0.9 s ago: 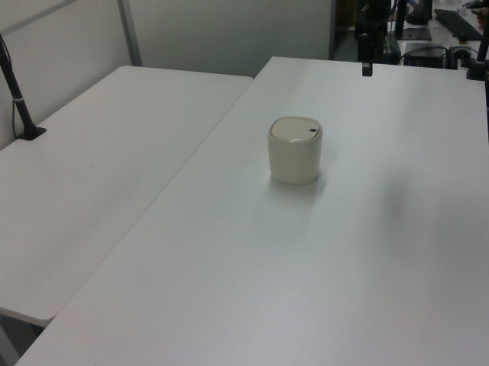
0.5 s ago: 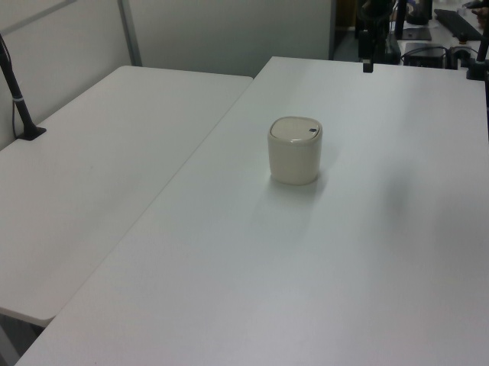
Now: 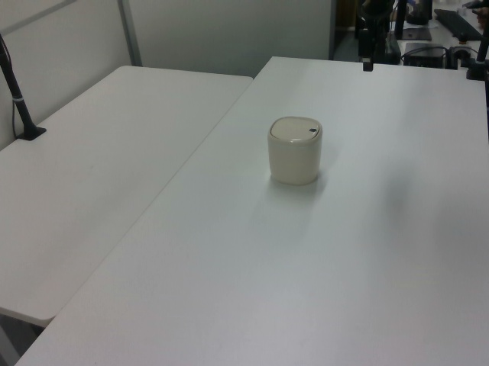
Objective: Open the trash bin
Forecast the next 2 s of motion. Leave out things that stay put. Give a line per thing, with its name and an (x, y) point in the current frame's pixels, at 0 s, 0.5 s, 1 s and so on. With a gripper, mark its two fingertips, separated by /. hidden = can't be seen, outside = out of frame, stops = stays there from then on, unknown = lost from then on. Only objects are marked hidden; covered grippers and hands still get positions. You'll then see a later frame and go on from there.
gripper: (380, 55)/(369, 70) (347, 83)/(347, 85) (320, 113)/(320, 113) (308, 130)/(308, 131) (310, 120)/(310, 121)

